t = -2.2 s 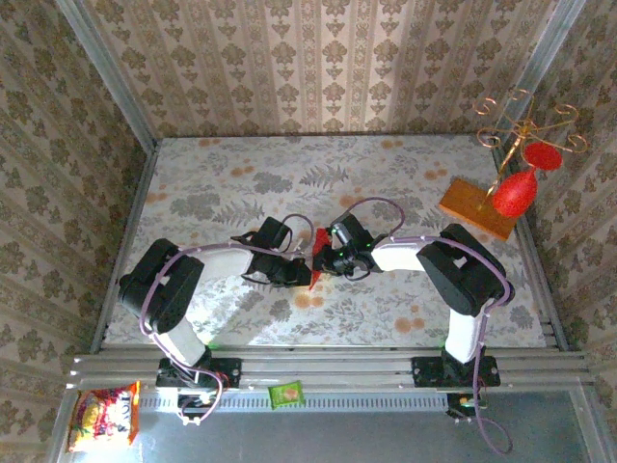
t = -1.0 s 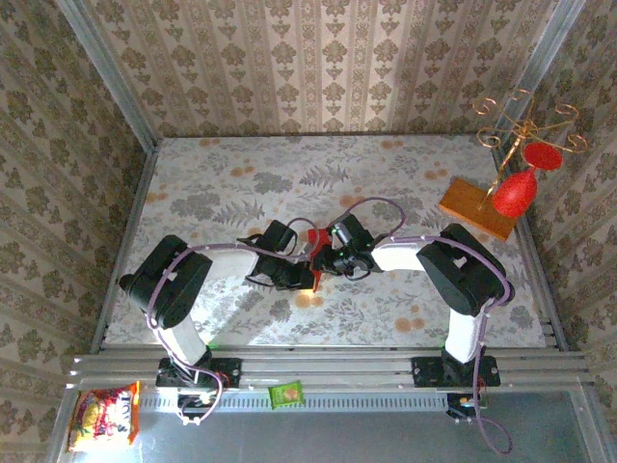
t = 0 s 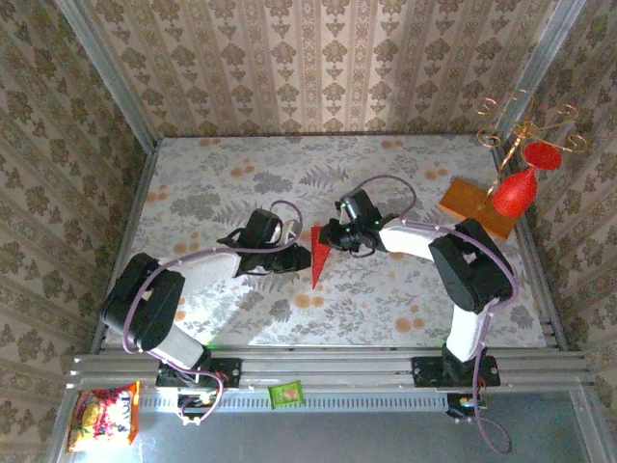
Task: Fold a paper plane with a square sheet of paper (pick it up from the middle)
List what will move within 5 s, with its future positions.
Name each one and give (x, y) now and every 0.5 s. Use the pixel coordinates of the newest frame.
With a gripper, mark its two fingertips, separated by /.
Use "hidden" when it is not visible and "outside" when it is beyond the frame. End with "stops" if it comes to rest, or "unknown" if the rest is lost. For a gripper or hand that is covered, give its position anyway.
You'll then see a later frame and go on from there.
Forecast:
robot's left gripper: (307, 263)/(312, 262) (317, 261)/(320, 260) (315, 263)/(318, 263) (316, 263)/(317, 263) (317, 262)/(319, 262) (319, 261)/(320, 261) (319, 261)/(319, 261) (320, 260)/(320, 260) (305, 247)/(314, 245) (251, 252)/(273, 243) (251, 253)/(274, 244)
robot's right gripper: (321, 239)/(324, 240) (319, 238)/(322, 239) (320, 239)/(324, 240) (322, 238)/(326, 239) (324, 244)/(327, 245) (324, 244)/(327, 245) (325, 240)/(328, 241) (335, 214)/(338, 215) (334, 209)/(343, 211) (317, 246)/(341, 247) (324, 258)/(343, 259)

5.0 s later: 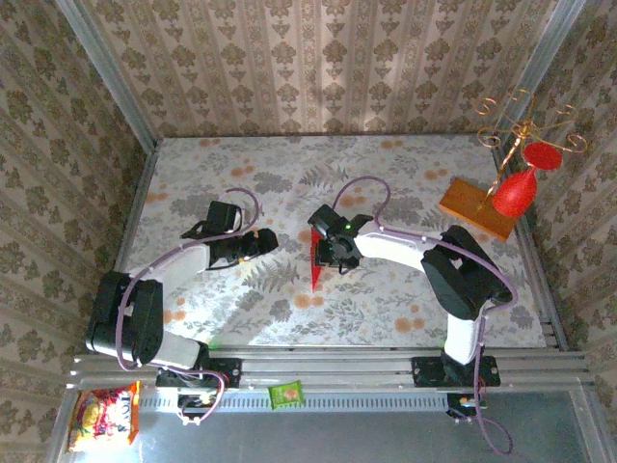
red folded paper plane: (321, 249) (322, 253) (326, 255) (331, 253) (335, 253) (338, 251) (337, 243) (318, 229) (314, 245) (319, 250) (320, 250)
robot's left gripper: (251, 253)/(274, 244) (258, 251)/(280, 241) (287, 258)/(305, 251) (304, 258)/(315, 254) (309, 262)/(320, 257) (307, 259)/(319, 254) (297, 252)/(310, 246) (265, 245)/(282, 235) (263, 252)/(281, 241) (287, 258)/(301, 251) (299, 251)/(305, 248)
robot's right gripper: (324, 258)/(343, 259) (333, 255)/(338, 255) (341, 258)/(344, 258) (347, 260)/(350, 260) (354, 261)/(356, 262) (358, 255)/(359, 255) (358, 246)/(360, 246) (337, 224)/(338, 224) (324, 249)/(326, 250) (336, 254)/(338, 255) (337, 254)/(338, 255)

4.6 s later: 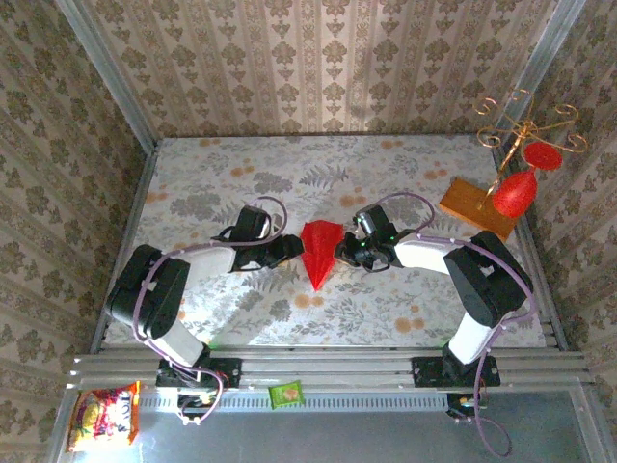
robot's left gripper: (291, 256)/(303, 250) (300, 250)/(306, 248) (304, 247)/(305, 246) (299, 241)/(299, 241) (292, 243)/(292, 243) (292, 247)/(292, 247) (293, 247)/(293, 247) (293, 247)/(294, 247) (277, 244)/(286, 239) (252, 247)/(270, 236) (239, 248)/(263, 236)
robot's right gripper: (336, 254)/(338, 255) (337, 254)/(338, 255) (335, 252)/(342, 255) (336, 249)/(338, 250) (335, 246)/(337, 247) (330, 246)/(342, 249) (306, 261)/(327, 261) (302, 261)/(318, 260) (308, 263)/(318, 262) (311, 260)/(322, 260) (315, 261)/(321, 261)

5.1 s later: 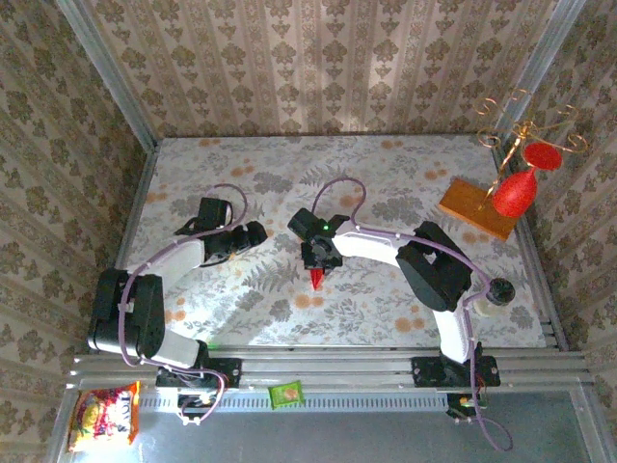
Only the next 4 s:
red folded paper plane: (313, 253) (319, 222) (320, 202) (317, 204) (316, 204) (318, 203) stops
robot's left gripper: (237, 249)/(262, 236) (235, 250)/(261, 237) (236, 251)/(262, 238) (237, 252)/(263, 238) (237, 252)/(263, 239) (232, 243)/(259, 232) (195, 219)/(228, 208) (172, 227)/(207, 219) (181, 223)/(214, 220)
robot's right gripper: (317, 261)/(321, 260) (323, 224)/(326, 224) (323, 211)/(327, 211) (320, 214)/(331, 213) (320, 213)/(335, 211) (320, 210)/(338, 209) (355, 190)/(389, 192) (416, 217)/(453, 220) (422, 215)/(458, 219)

